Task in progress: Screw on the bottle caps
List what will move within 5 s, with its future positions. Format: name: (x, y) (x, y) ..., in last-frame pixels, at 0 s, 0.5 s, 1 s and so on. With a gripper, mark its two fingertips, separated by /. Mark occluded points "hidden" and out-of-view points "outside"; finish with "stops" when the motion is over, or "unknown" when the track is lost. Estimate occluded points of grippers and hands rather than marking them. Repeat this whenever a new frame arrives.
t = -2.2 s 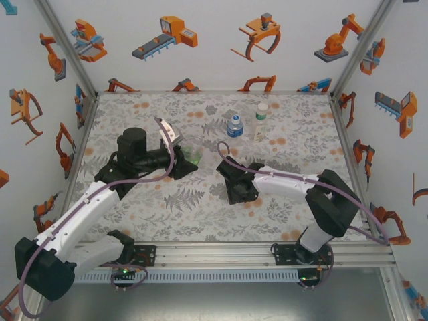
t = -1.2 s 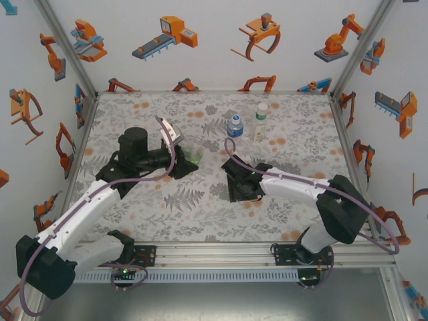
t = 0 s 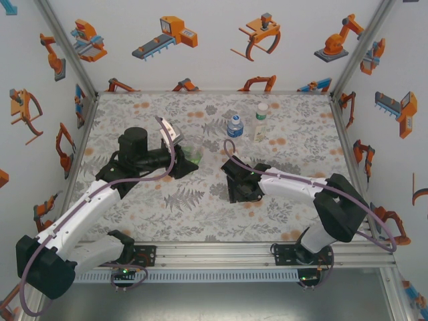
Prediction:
robot's right gripper: (232, 190)/(244, 189) (234, 193)/(244, 192) (231, 187)/(235, 188) (235, 183)/(243, 186) (237, 183)/(248, 184) (229, 186)/(240, 184) (228, 189)/(238, 188) (226, 187)/(235, 185) (225, 188)/(233, 186) (225, 189)/(233, 187) (226, 182)/(233, 180)

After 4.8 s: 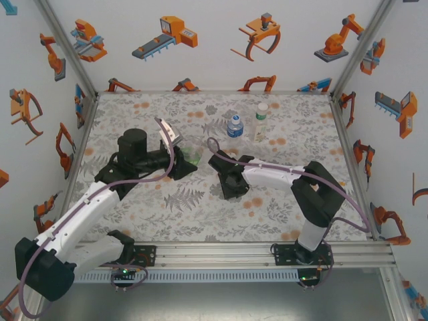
clear bottle with green label: (191, 154) (194, 164) (202, 177) (205, 180) (208, 182) (209, 183) (209, 184) (208, 185) (209, 186) stops
translucent bottle cap: (235, 199) hidden (233, 168) (229, 172) (226, 177) (225, 180) (223, 180) (222, 182) stops
robot's left gripper: (192, 149)/(198, 159) (196, 155)/(201, 166) (207, 171)/(208, 185) (211, 175)/(211, 190) (212, 176)/(211, 191) (212, 177)/(211, 191) (212, 179)/(211, 193) (211, 181)/(210, 195) (212, 175)/(212, 189) (216, 174)/(216, 188) (219, 178)/(218, 192)
robot's right gripper: (225, 188)/(233, 186) (228, 166)/(235, 162) (228, 164)/(233, 155) (219, 177)/(221, 167) (217, 180)/(218, 170) (218, 181)/(219, 171) (215, 183)/(216, 173) (215, 187)/(214, 176) (219, 166)/(225, 163) (228, 160)/(234, 165) (223, 159)/(235, 148)

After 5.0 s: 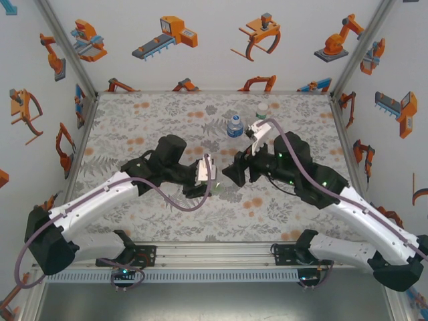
clear bottle with green label: (212, 187) (209, 189) (207, 192) (205, 192) (206, 182) (207, 180) (208, 181) (207, 183) (207, 185) (208, 179) (209, 174)
robot's left gripper: (219, 178)/(218, 192) (215, 184)/(213, 198) (214, 184)/(212, 199) (213, 187)/(210, 202) (210, 175)/(211, 189) (212, 169)/(214, 183) (214, 176)/(214, 191) (214, 181)/(213, 195) (214, 180)/(212, 195) (216, 171)/(217, 185) (215, 164)/(217, 180)
robot's right gripper: (223, 158)/(235, 148) (222, 192)/(222, 173) (220, 196)/(219, 180) (215, 193)/(214, 182) (219, 163)/(225, 163) (220, 155)/(231, 157) (220, 186)/(223, 168) (216, 191)/(215, 175) (215, 183)/(216, 173) (226, 158)/(232, 158) (227, 151)/(233, 154)

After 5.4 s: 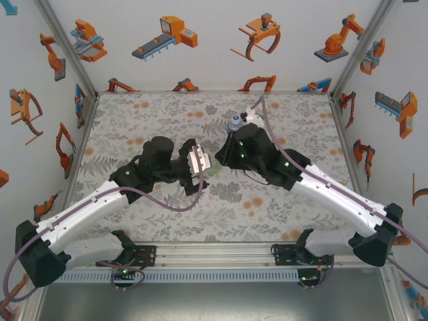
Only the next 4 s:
clear bottle with green label: (210, 169) (210, 150) (211, 131) (211, 133) stops
robot's left gripper: (209, 153)/(215, 180) (179, 151)/(192, 176) (167, 154)/(185, 172) (167, 155)/(186, 172) (164, 152)/(183, 168) (146, 142)/(170, 149) (132, 149)/(155, 151) (124, 151)/(146, 150) (125, 150)/(146, 149)
robot's right gripper: (221, 143)/(229, 144) (213, 118)/(220, 118) (207, 107)/(215, 106) (207, 109)/(215, 108) (208, 100)/(221, 98) (254, 114)/(280, 114) (288, 153)/(312, 155) stops

